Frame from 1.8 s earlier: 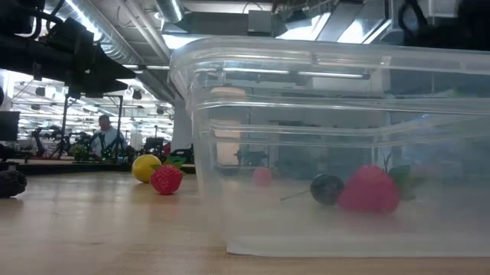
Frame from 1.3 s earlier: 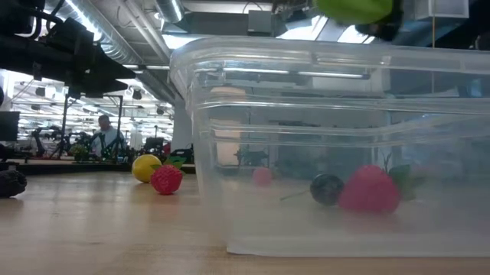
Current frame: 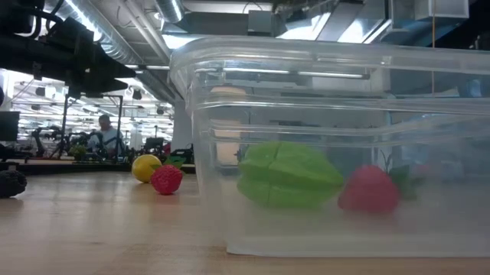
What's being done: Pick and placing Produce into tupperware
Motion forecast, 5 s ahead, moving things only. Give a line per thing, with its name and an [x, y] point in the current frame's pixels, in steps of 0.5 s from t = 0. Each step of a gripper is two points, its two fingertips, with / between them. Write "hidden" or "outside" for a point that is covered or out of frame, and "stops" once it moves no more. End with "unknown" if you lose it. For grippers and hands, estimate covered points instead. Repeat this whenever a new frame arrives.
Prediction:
robot's left gripper: [128, 86]/[135, 76] [128, 87]/[135, 73] [128, 87]/[136, 73] [129, 86]/[136, 72] [128, 87]/[136, 72] [131, 81]/[137, 61] [138, 52]/[136, 26] [163, 36]/[164, 22] [173, 55]/[186, 37] [142, 106]/[169, 95] [133, 142]/[167, 135]
robot's right gripper: outside outside/[386, 15] [406, 96]/[410, 105] [396, 102]/[403, 111] [391, 106]/[399, 113] [389, 108]/[398, 114] [387, 110]/[397, 115] [386, 109]/[396, 114] [385, 110]/[394, 116] [391, 114]/[394, 119] [395, 116]/[395, 121]

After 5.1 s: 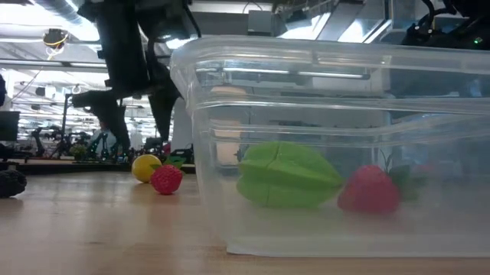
yellow lemon: [146, 168] [146, 168] [146, 168] [146, 168] [147, 168] [151, 168] [156, 168] [161, 168] stops
robot's left gripper: [129, 148]/[165, 142] [137, 158]/[173, 153] [140, 158]/[175, 152] [132, 179]/[169, 177] [133, 181]/[164, 179] [135, 180]/[163, 179] [138, 180]/[161, 179] [150, 179]/[172, 176] [150, 178]/[173, 176] [151, 178]/[173, 176] [144, 180]/[179, 175]

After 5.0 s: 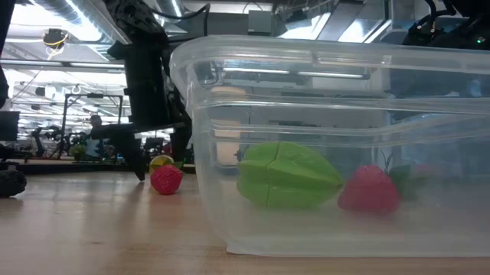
yellow lemon: [162, 168] [158, 168] [155, 168] [152, 168] [143, 168] [126, 167] stops
robot's left gripper: [144, 180]/[179, 175] [145, 178]/[182, 173] [139, 181]/[179, 175] [132, 181]/[172, 176] [123, 178]/[154, 181] [119, 179]/[153, 181] [121, 177]/[153, 181] [125, 178]/[147, 182] [136, 180]/[158, 181] [124, 184]/[146, 182] [118, 185]/[141, 183]

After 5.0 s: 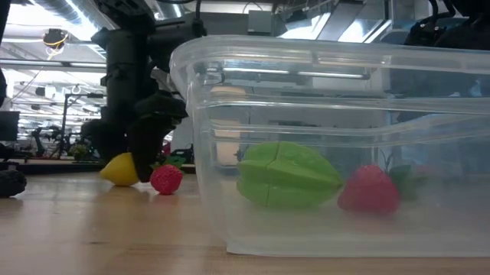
green starfruit: [289, 174] [289, 174] [289, 174] [289, 174] [289, 174] [289, 174] [284, 174] [276, 175] [268, 175] stops
yellow lemon: [123, 169] [124, 169] [123, 167] [122, 164] [194, 82] [281, 24] [326, 58] [359, 119] [391, 180] [397, 180] [403, 180]
red strawberry: [372, 189] [372, 189] [372, 189] [372, 189] [372, 189] [372, 189] [390, 192] [419, 196] [449, 201] [453, 201] [457, 200]
robot's left gripper: [118, 185]/[141, 183] [116, 185]/[140, 183] [114, 185]/[134, 184] [116, 185]/[134, 184] [187, 121]/[206, 106] [295, 21]/outside [307, 125]/[330, 100] [305, 142]/[329, 117] [300, 145]/[334, 105] [315, 78]/[337, 31] [295, 76]/[304, 41]
robot's right gripper: [406, 118]/[402, 124] [405, 118]/[402, 124] [405, 118]/[402, 124] [405, 118]/[402, 124] [405, 117]/[401, 123] [403, 112]/[398, 120] [403, 112]/[399, 120] [404, 113]/[399, 120] [404, 113]/[399, 120] [396, 101]/[390, 110] [383, 95]/[381, 103]

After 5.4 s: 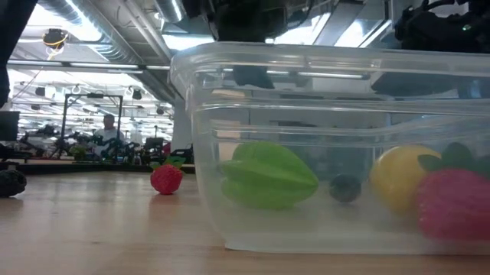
robot's left gripper: [271, 91]/[268, 61] [257, 114]/[253, 109] [260, 156]/[256, 157] [264, 164]/[264, 163] [264, 177]/[264, 180] [253, 183]/[251, 185] [255, 183]/[253, 185] [256, 183]/[255, 185] [279, 145]/[279, 145] [330, 42]/[330, 34] [314, 71]/[313, 61]

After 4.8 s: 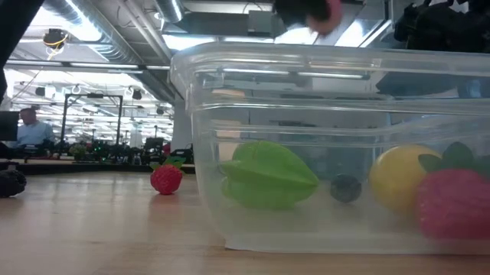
green starfruit: [269, 175] [269, 175] [269, 160] [267, 175] stops
yellow lemon: [407, 180] [407, 180] [358, 157] [377, 178] stops
red strawberry: [460, 200] [460, 200] [365, 160] [367, 192] [422, 199] stops
dark cherry: [345, 188] [345, 188] hidden [328, 187] stops
small pink fruit: [324, 15] [302, 102] hidden [299, 185] stops
clear plastic container: [341, 148] [341, 148] [338, 101] [333, 151] stops
robot's left gripper: [326, 33]/[324, 21] [302, 118]/[301, 111] [301, 130]/[301, 124] [337, 75]/[340, 62] [258, 70]/[258, 61] [234, 64]/[237, 59] [194, 71]/[201, 65] [171, 109]/[178, 104] [158, 108]/[164, 101] [155, 111]/[160, 98] [164, 106]/[190, 79]

